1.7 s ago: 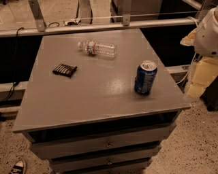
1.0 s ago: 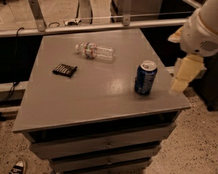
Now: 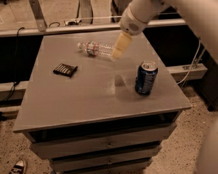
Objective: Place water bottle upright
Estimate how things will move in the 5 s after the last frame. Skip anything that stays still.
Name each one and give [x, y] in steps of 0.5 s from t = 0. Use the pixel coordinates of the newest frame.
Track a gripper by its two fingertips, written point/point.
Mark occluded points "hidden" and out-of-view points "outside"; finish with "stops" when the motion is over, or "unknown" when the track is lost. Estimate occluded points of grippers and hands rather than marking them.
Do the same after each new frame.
clear plastic water bottle: [98, 49] [98, 49] [97, 49] [97, 50] [96, 51] [97, 50] [100, 48] [110, 40] [123, 30] [132, 27] [139, 29]
robot gripper with yellow fingers: [113, 60]/[121, 25] [100, 56]/[109, 28] [92, 56]/[100, 32] [87, 58]/[94, 37] [82, 60]/[87, 42] [84, 58]/[87, 45] [87, 54]/[91, 42] [96, 44]/[99, 33] [108, 32]/[112, 22] [117, 26]/[122, 16] [126, 26]/[130, 17]

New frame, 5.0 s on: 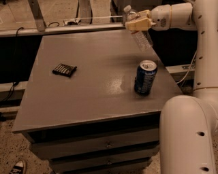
clear plastic water bottle: [139, 29] [137, 29] [142, 28] [148, 29] [150, 36] [153, 40] [155, 43] [155, 45] [154, 46] [153, 46] [152, 47]
robot gripper with yellow fingers: [126, 26]/[130, 17] [125, 25]/[129, 16] [131, 23]/[135, 14] [138, 22]/[143, 14] [142, 27]/[149, 19] [148, 31]/[155, 24] [152, 34]/[158, 27] [152, 35]/[159, 28] [150, 37]/[156, 30] [149, 39]/[155, 31] [147, 41]/[154, 33]

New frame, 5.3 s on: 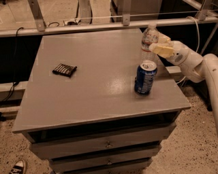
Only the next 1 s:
robot gripper with yellow fingers: [150, 48]/[157, 33] [157, 52]/[163, 31] [166, 50]/[168, 27]

